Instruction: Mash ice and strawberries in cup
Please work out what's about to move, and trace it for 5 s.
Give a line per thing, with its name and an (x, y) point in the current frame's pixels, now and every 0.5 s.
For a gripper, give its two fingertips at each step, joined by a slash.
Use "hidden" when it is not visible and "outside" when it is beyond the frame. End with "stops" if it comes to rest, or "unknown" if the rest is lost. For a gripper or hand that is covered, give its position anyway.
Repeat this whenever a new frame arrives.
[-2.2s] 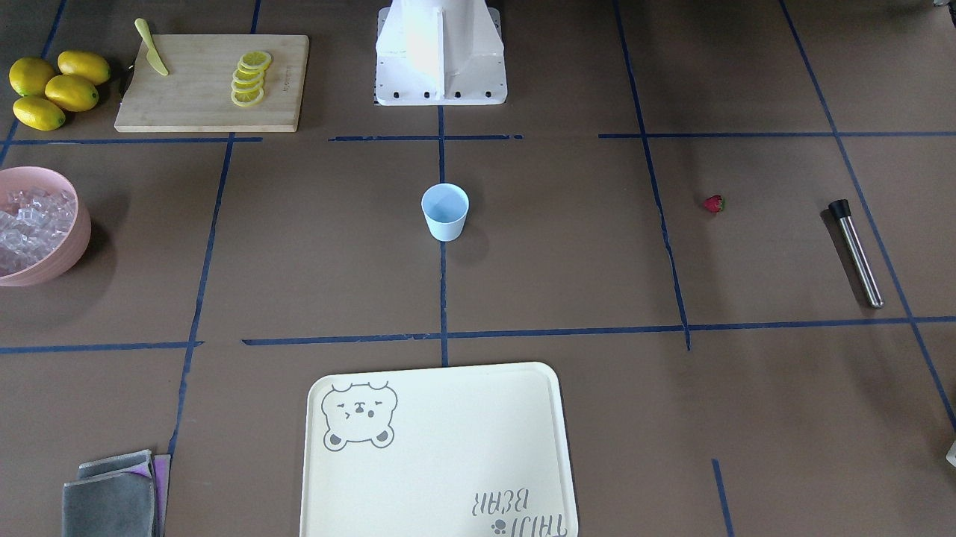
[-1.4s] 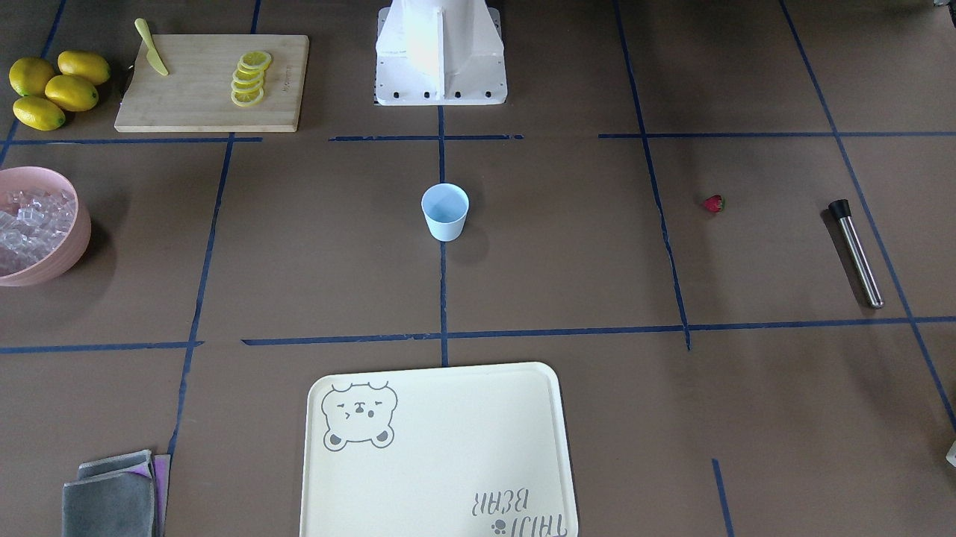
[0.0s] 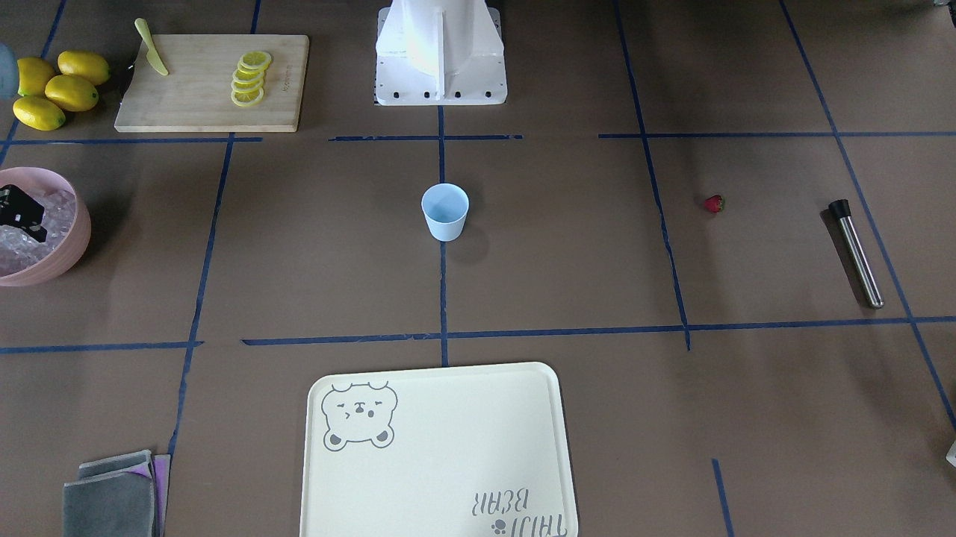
clear ice cube: (7, 242) (7, 242) (7, 242) (7, 242) (7, 242) (26, 247) (48, 253) (75, 259) (202, 248) (282, 242) hidden
robot's right gripper: (40, 239)/outside (38, 241)/outside (38, 239)/outside (36, 235)/outside (27, 240)/(2, 245) (17, 243)/(0, 247) outside (81, 261)/(64, 265) (205, 261)/(188, 264) (338, 233)/(322, 234) (445, 206)/(430, 206)

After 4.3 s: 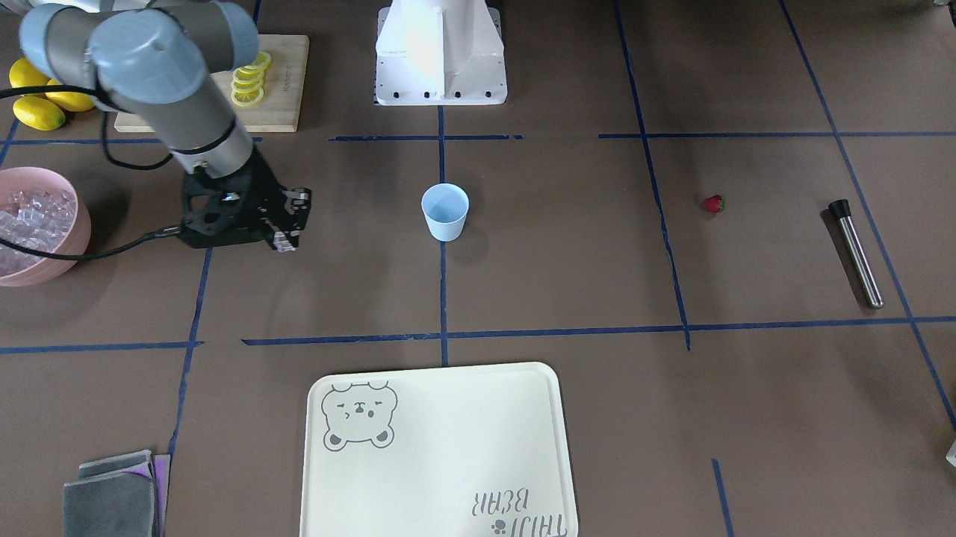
robot's right gripper: (287, 248)/(271, 250) (412, 209)/(396, 209) (459, 207)/(445, 206) (456, 208)/(439, 207) (469, 204)/(413, 200) (353, 214)/(290, 216) (178, 197)/(110, 207) (72, 181)/(4, 196) (52, 195)/outside (40, 205)/outside (41, 209)/(0, 214)

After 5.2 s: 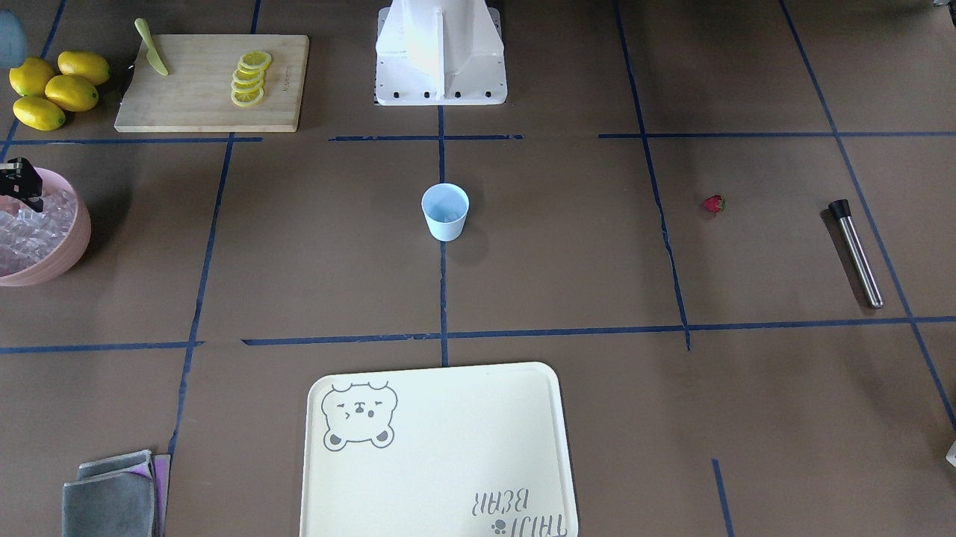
clear ice cube: (30, 213) (30, 213) (30, 213) (30, 213) (70, 211) (175, 204) (280, 197) (386, 188) (441, 186) (442, 189) hidden
robot's right gripper: (44, 208)/(6, 214) (50, 208)/(14, 214) (48, 209)/(15, 214) (42, 211)/(24, 214) (43, 203)/(26, 206) (95, 192)/(76, 194) (293, 196)/(276, 196) (433, 185)/(416, 183) (453, 186)/(438, 184) (461, 194)/(427, 190) (456, 201)/(399, 194)

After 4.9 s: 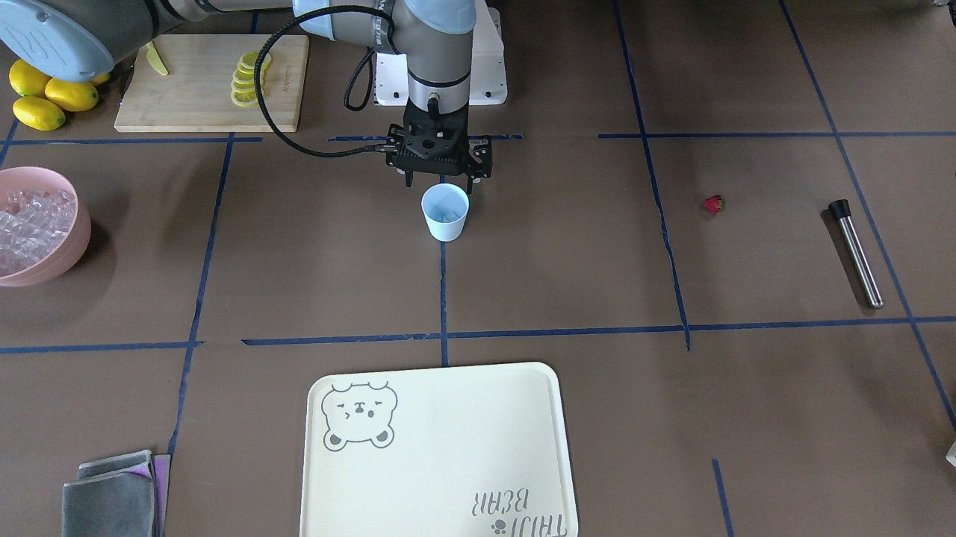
robot's right gripper: (468, 195)/(412, 188) (341, 212)/(279, 210) (145, 210)/(76, 216) (47, 197)/outside (25, 209)/outside (18, 215)/outside (17, 218)/outside (20, 222)/outside (20, 224)/outside stops

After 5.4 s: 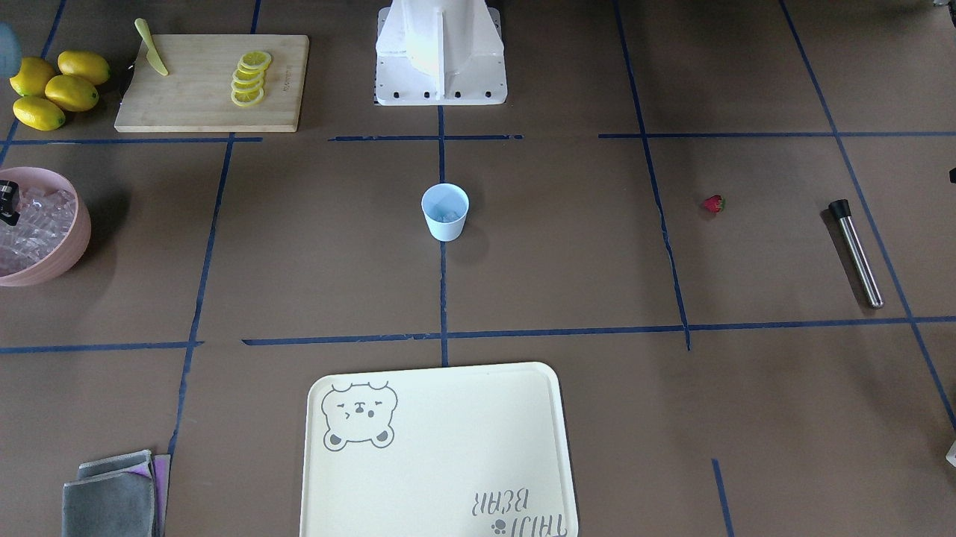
clear ice cube: (4, 227) (76, 225) (148, 223) (258, 208) (375, 187) (437, 182) (450, 188) hidden hidden hidden hidden
robot's left gripper: outside/(952, 178) outside/(953, 178) outside/(953, 178) outside/(954, 180) outside/(954, 181) outside/(954, 181) outside/(954, 181) outside/(954, 181) outside/(954, 181) outside/(953, 191) outside/(945, 214)
robot's right gripper: (16, 221)/(0, 220) (21, 209)/(5, 209) (85, 218)/(67, 220) (270, 207)/(252, 208) (410, 186)/(394, 187) (464, 184)/(450, 183) (459, 193)/(444, 192) (464, 198)/(435, 196) (460, 214)/(402, 209) (301, 275)/(232, 275) (39, 274)/outside

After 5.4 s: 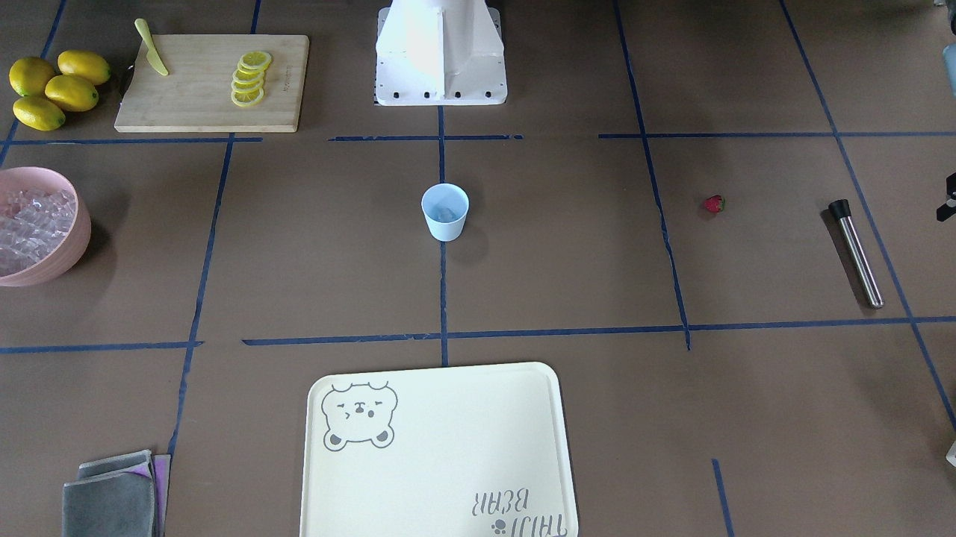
red strawberry: (714, 203) (714, 203) (714, 203) (714, 203) (714, 203) (714, 203) (714, 203) (715, 204) (699, 202) (615, 190) (531, 178)
robot's left gripper: outside/(939, 218) (944, 236)/(882, 213) (842, 203)/(789, 189) (771, 200)/(721, 190) (751, 205)/(704, 196) (747, 212)/(702, 202) (742, 211)/(700, 201) (723, 210)/(708, 206) (709, 202)/(693, 197) (667, 192)/(649, 188) (542, 180)/(522, 179)

